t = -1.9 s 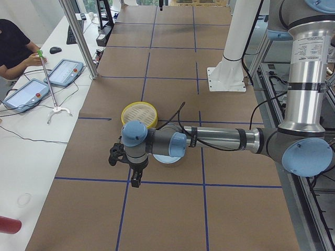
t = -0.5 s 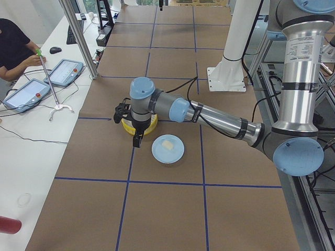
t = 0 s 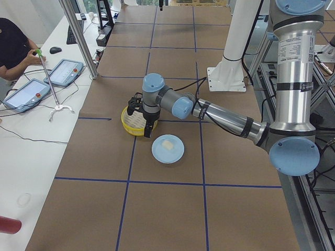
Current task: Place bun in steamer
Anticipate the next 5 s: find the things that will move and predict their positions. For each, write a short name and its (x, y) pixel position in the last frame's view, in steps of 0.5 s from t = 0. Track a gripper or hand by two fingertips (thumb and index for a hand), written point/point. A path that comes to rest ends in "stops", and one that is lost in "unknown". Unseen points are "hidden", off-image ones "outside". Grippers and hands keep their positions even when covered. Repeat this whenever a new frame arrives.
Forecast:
pale white bun: (167, 145) (167, 145) (167, 145) (167, 145) (167, 145) (167, 145) (167, 145) (167, 145) (169, 145) (165, 144) (158, 141)
reacher stick with green handle and white claw: (50, 84) (42, 75) (36, 53) (30, 29) (25, 10) (27, 10) (18, 24) (9, 41) (30, 68) (47, 81) (49, 82)
human hand on the left: (38, 53)/(44, 59) (33, 50)/(40, 57) (30, 47)/(36, 53) (28, 43)/(33, 48) (26, 40)/(31, 45) (25, 39)/(30, 44) (25, 42)/(31, 47) (25, 46)/(32, 51) (30, 50)/(37, 56) (34, 52)/(40, 58) (36, 52)/(41, 58)
human hand on the right: (36, 50)/(39, 52) (26, 43)/(28, 47) (24, 36)/(25, 41) (24, 29)/(22, 33) (23, 23)/(20, 28) (23, 23)/(20, 27) (23, 30)/(22, 34) (23, 38)/(23, 42) (30, 46)/(31, 49) (34, 49)/(37, 51) (35, 49)/(38, 52)
robot's left gripper: (148, 137)/(152, 123) (160, 144)/(164, 130) (170, 147)/(172, 133) (170, 148)/(172, 135) (170, 150)/(172, 138) (167, 150)/(171, 138) (165, 150)/(170, 139) (165, 152)/(169, 141) (166, 151)/(169, 144) (168, 148)/(169, 145) (163, 148)/(164, 146)

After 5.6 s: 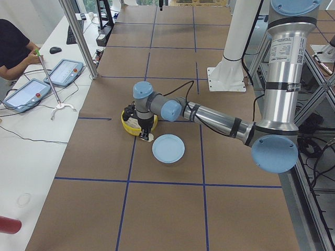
pale white bun: (149, 138) (144, 123) (139, 109) (138, 106) (140, 112) stops
robot's left gripper: (147, 140)/(148, 137) (134, 114)/(136, 111) (136, 103)/(137, 100) (139, 110)/(140, 107) (140, 116)/(141, 113) (141, 117)/(142, 114) (140, 119)/(141, 113) (138, 117)/(141, 107) (135, 113)/(138, 101) (122, 144)/(128, 129) (129, 186)/(136, 168)

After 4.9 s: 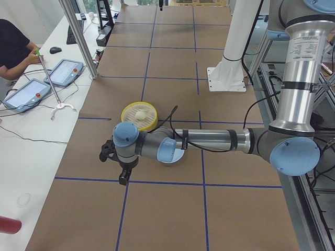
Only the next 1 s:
robot's left gripper: (126, 181)/(134, 163) (135, 192)/(141, 174) (140, 194)/(145, 175)

